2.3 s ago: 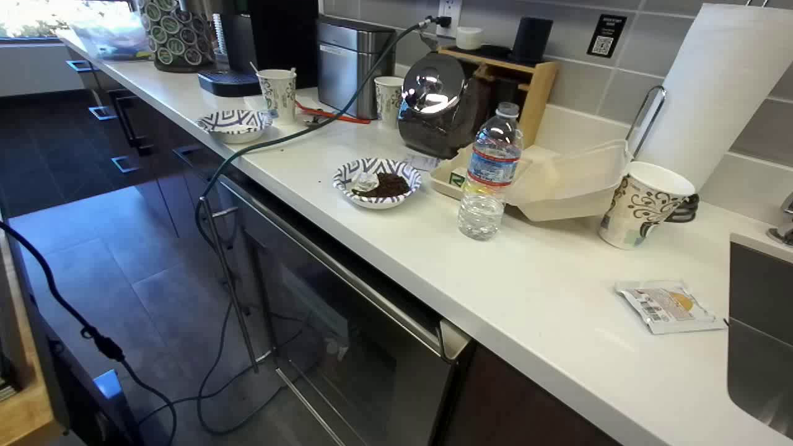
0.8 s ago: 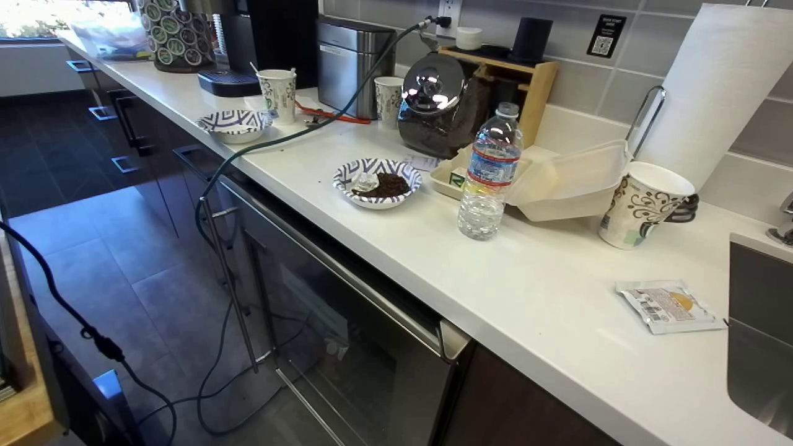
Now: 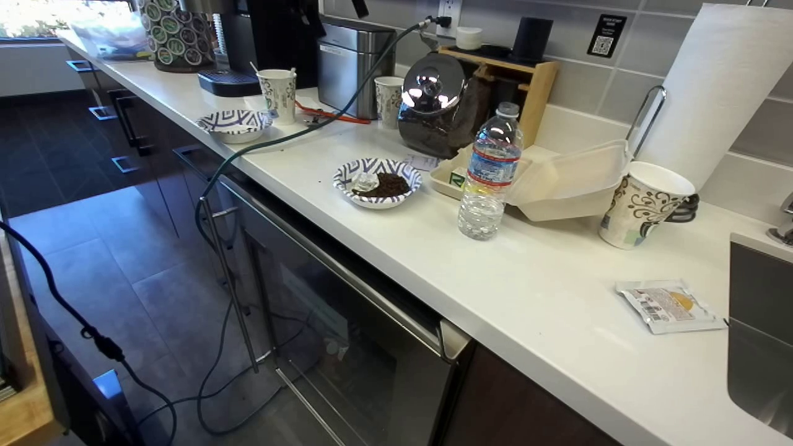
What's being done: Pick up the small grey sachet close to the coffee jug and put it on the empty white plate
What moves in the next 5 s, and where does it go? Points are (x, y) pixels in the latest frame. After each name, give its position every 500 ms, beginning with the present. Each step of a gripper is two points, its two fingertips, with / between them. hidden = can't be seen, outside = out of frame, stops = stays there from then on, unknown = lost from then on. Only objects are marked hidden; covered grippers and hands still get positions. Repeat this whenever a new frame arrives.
gripper: (364, 18)/(325, 37) (395, 107)/(356, 115) (434, 133)/(390, 137) (438, 138)/(394, 140) (425, 146)/(384, 143) (425, 156)/(387, 151) (418, 161)/(398, 159) (407, 165)/(407, 165) (395, 163)/(395, 163) (346, 144)/(346, 144) (370, 128)/(346, 130)

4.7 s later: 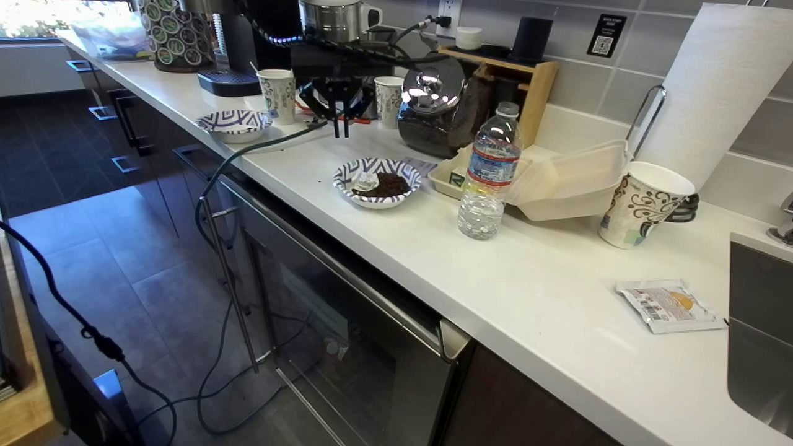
small grey sachet: (419, 167) (419, 167) (419, 167) (419, 167) (419, 167) (421, 166) (413, 164) (376, 158) (343, 147) (324, 131) (299, 105)
gripper: (346, 136)/(339, 137) (382, 128)/(352, 129) (409, 136)/(370, 134) (424, 147)/(387, 145) (427, 160)/(399, 157) (420, 159)/(412, 158) (419, 161)/(418, 161) (381, 154)/(381, 154) (329, 137)/(328, 137) (318, 129)/(317, 129) (296, 95)/(296, 95)

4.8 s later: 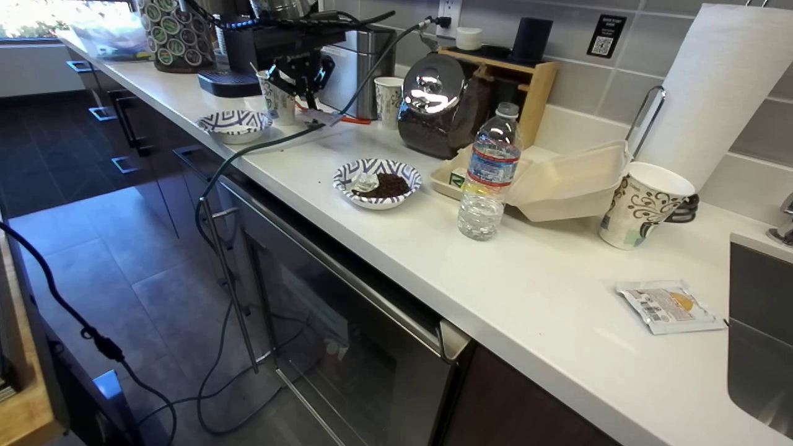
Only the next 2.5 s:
small grey sachet: (321, 115) (266, 90) (249, 94) (234, 101) (229, 112) (232, 120)
gripper: (313, 109)/(313, 109) (258, 83)/(258, 84) (210, 87)/(209, 87) (194, 92)/(194, 93) (219, 100)/(216, 102) (247, 84)/(229, 97)

